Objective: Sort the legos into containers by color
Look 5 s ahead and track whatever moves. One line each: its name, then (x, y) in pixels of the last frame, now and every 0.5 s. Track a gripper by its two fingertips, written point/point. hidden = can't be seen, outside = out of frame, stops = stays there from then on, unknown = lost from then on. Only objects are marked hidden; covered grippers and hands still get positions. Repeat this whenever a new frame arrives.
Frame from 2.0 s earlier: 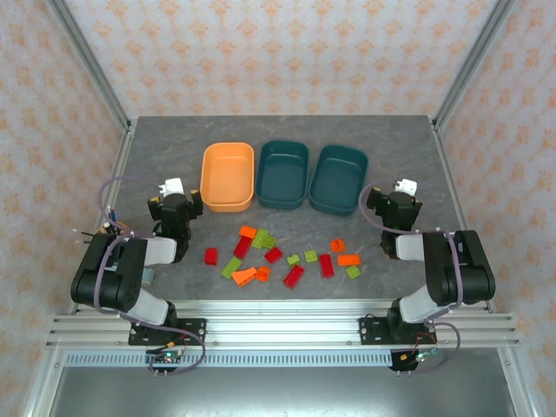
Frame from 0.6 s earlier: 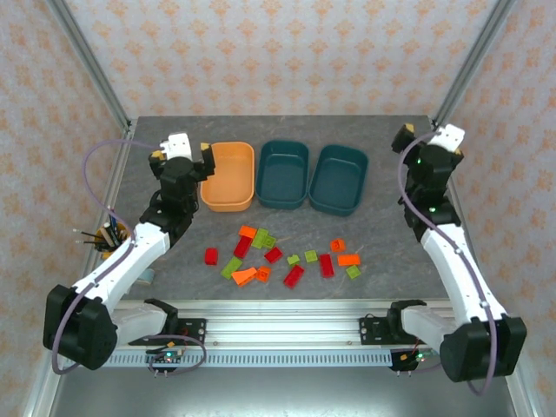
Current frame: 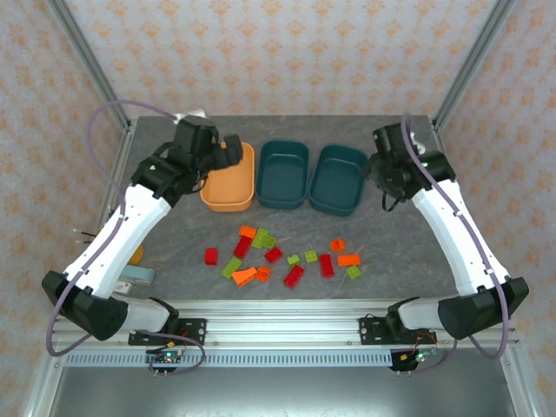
small orange lego brick: (337, 245) (337, 245) (337, 245) (337, 245) (337, 241) (339, 228) hidden (340, 180) (341, 179) hidden (341, 179)
robot's left gripper: (196, 151)/(231, 143) (228, 212)/(258, 215) (226, 220)/(256, 222) (231, 229)/(260, 231) (232, 231)/(260, 232) (233, 231)/(261, 232) (257, 200)/(287, 198) (266, 187)/(296, 184) (234, 192)/(265, 186) (220, 238)/(245, 241) (231, 244)/(251, 251)
robot's right gripper: (374, 171)/(397, 185) (343, 226)/(361, 239) (331, 247)/(355, 247) (329, 249)/(348, 247) (330, 248)/(344, 246) (335, 237)/(345, 237) (336, 177)/(344, 178) (332, 177)/(347, 181) (326, 146)/(346, 151) (295, 234)/(313, 232) (295, 237)/(312, 234)

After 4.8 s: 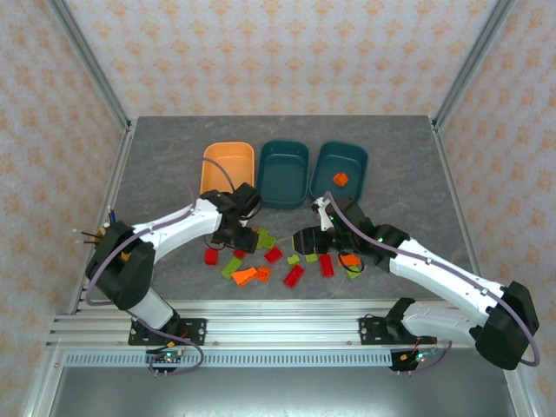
long red lego brick: (242, 248) (242, 248) hidden hidden (222, 181) hidden hidden hidden hidden hidden (223, 182)
robot's left gripper: (227, 242)/(248, 248) (236, 249)/(249, 254) (232, 231)/(241, 234) (216, 173)/(225, 172) (216, 184)/(228, 184) (212, 179)/(232, 178) (236, 201)/(259, 199) (236, 213)/(259, 209) (247, 217)/(268, 214) (250, 213)/(271, 210) (224, 173)/(245, 161)
robot's right gripper: (295, 240)/(312, 236) (295, 236)/(312, 234) (294, 226)/(311, 224) (287, 184)/(306, 185) (299, 185)/(318, 190) (341, 231)/(361, 238) (348, 265)/(365, 275) (346, 267)/(360, 277) (351, 272)/(359, 279) (341, 236)/(350, 240) (283, 178)/(291, 180)

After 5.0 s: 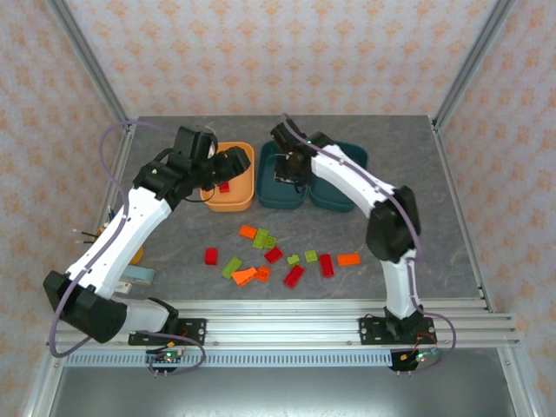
short red lego brick: (211, 256) (211, 256) (211, 256) (211, 256) (211, 255) (212, 241) (218, 208) (221, 194) stops
robot's left gripper: (224, 173)/(245, 161) (218, 178)/(240, 167) (201, 205)/(225, 196) (193, 256)/(217, 253) (205, 258)/(219, 258) (209, 226)/(220, 225) (218, 185)/(228, 184) (216, 194)/(225, 195) (209, 196)/(227, 198) (213, 165)/(247, 161) (250, 222)/(281, 225)
robot's right gripper: (283, 179)/(291, 180) (279, 178)/(289, 180) (277, 171)/(293, 173) (272, 239)/(287, 235) (268, 244)/(282, 239) (266, 222)/(283, 217) (272, 165)/(296, 169) (271, 172)/(298, 179) (279, 178)/(306, 185) (332, 190)/(356, 205) (353, 248)/(365, 267)

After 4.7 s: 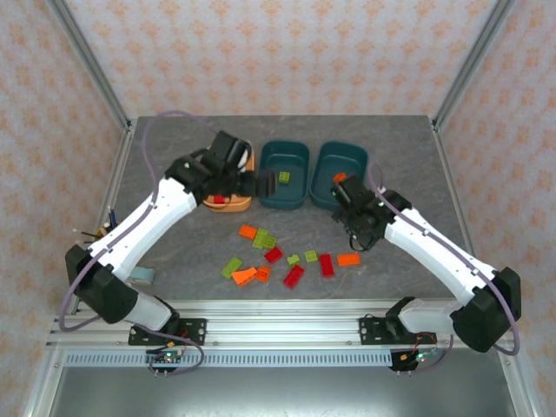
long orange lego brick: (348, 260) (348, 260) (348, 260) (348, 260) (349, 254) (348, 236) (332, 193) (328, 189) stops
robot's left gripper: (236, 184)/(269, 184) (255, 224)/(285, 228) (261, 226)/(290, 230) (263, 225)/(291, 229) (267, 228)/(295, 233) (271, 227)/(300, 231) (277, 183)/(307, 180) (270, 177)/(301, 172) (247, 192)/(279, 187) (221, 245)/(251, 248) (224, 258)/(247, 264)
robot's right gripper: (344, 218)/(363, 236) (351, 252)/(359, 270) (347, 252)/(351, 268) (347, 255)/(350, 269) (347, 258)/(350, 268) (348, 243)/(352, 252) (328, 178)/(336, 183) (323, 188)/(333, 192) (322, 180)/(338, 185) (284, 227)/(302, 224) (281, 238)/(300, 235)

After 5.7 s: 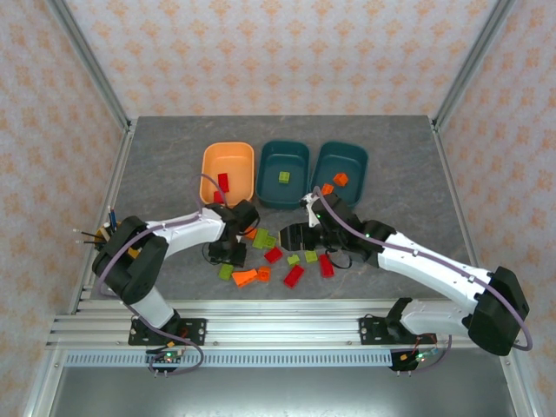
long green lego brick: (227, 269) (225, 270) (225, 270) (243, 242) (260, 213) (274, 190) stops
robot's left gripper: (223, 262)/(236, 264) (216, 264)/(232, 265) (220, 266)/(230, 266) (232, 226)/(242, 226) (264, 186)/(273, 186) (268, 187)/(277, 188) (263, 182)/(281, 184) (237, 164)/(264, 162) (208, 225)/(235, 221) (253, 255)/(272, 257) (257, 257)/(278, 267)
robot's right gripper: (282, 237)/(300, 234) (282, 239)/(300, 236) (281, 239)/(299, 236) (298, 196)/(317, 197) (315, 166)/(331, 175) (325, 159)/(340, 173) (327, 171)/(343, 183) (326, 179)/(345, 188) (319, 217)/(339, 222) (322, 242)/(343, 245) (330, 246)/(350, 251)

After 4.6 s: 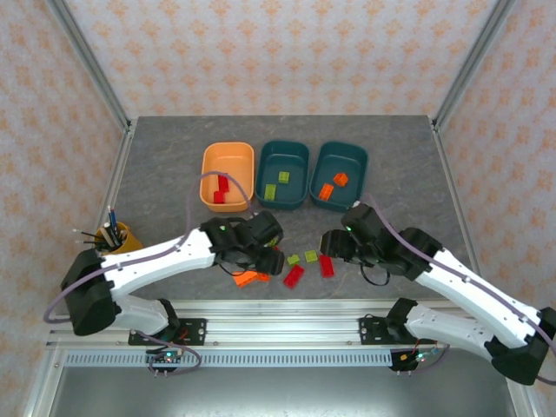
short red lego brick: (273, 255) hidden hidden hidden hidden hidden (231, 197) stops
robot's left gripper: (259, 261)/(277, 265) (255, 254)/(276, 264) (263, 255)/(279, 265) (269, 254)/(278, 260) (256, 220)/(266, 223) (226, 190)/(235, 189) (225, 200)/(238, 199) (218, 190)/(239, 188) (177, 237)/(201, 225) (157, 259)/(179, 242) (155, 264)/(178, 247)
robot's right gripper: (326, 244)/(346, 248) (330, 247)/(350, 251) (329, 245)/(349, 250) (328, 244)/(348, 250) (317, 227)/(338, 231) (279, 181)/(299, 188) (276, 180)/(296, 188) (271, 206)/(292, 207) (246, 262)/(264, 248) (245, 285)/(254, 262) (242, 284)/(248, 264)

